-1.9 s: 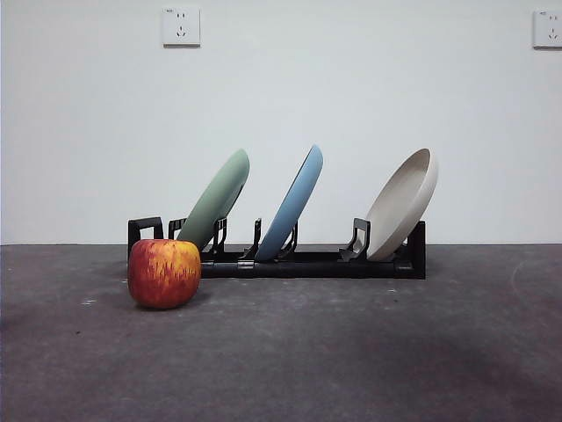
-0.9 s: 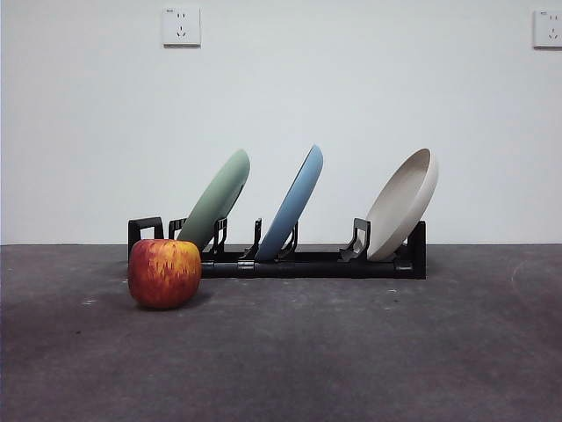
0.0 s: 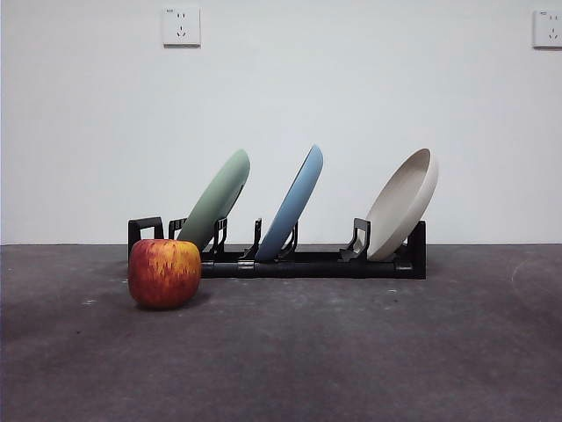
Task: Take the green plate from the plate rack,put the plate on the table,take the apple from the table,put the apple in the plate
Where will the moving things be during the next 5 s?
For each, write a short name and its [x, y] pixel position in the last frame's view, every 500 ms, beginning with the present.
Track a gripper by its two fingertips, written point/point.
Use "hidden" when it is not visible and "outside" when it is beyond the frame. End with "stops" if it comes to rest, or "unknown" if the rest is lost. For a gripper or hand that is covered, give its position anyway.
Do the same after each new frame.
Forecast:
green plate: [213, 203] [213, 203] [213, 203] [213, 203] [213, 203] [213, 203] [213, 200] [206, 109] [224, 61] [272, 95] [289, 226]
left gripper: outside outside [109, 37]/[154, 6] [183, 99]/[228, 75] [211, 149]/[257, 136] [220, 169]/[256, 165] [226, 171]/[246, 173] [219, 67]/[231, 70] [244, 8]/[256, 9] [302, 51]/[314, 60] [317, 216]/[326, 229]

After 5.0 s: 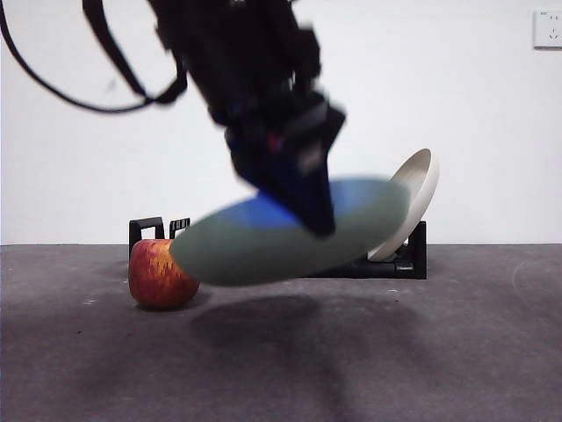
green plate: [290, 231] [325, 310] [322, 322] [321, 329] stops
red-yellow apple: [164, 273] [164, 273] [164, 273] [164, 273] [164, 273] [164, 273] [164, 273] [164, 273] [168, 268] [200, 184] [294, 131]
left gripper: [318, 222]/[327, 236] [336, 332]/[341, 361] [348, 292]/[364, 324] [311, 184]/[337, 207] [244, 55]/[274, 65] outside outside outside outside outside outside
right gripper: outside outside outside outside outside [211, 61]/[277, 115] [140, 172]/[212, 199] [117, 253]/[197, 262] [115, 290]/[198, 285] [156, 205]/[226, 202] [247, 157]/[320, 154]

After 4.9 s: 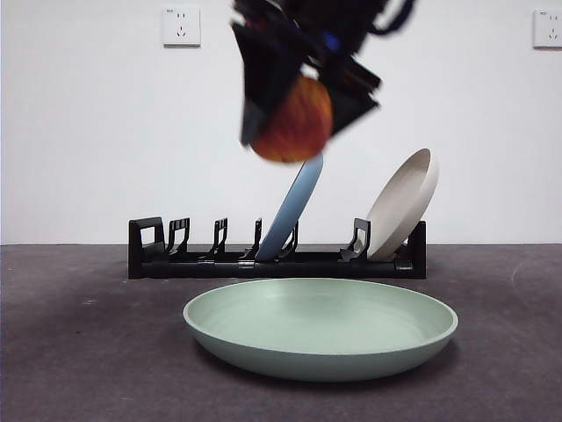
red-yellow apple: [291, 119] [315, 218] [329, 286] [326, 292] stops
right gripper: [245, 144]/[318, 142] [265, 247]/[338, 236] [277, 316]/[351, 299] [277, 306]/[357, 290] [348, 174]/[432, 201] outside outside outside outside outside outside

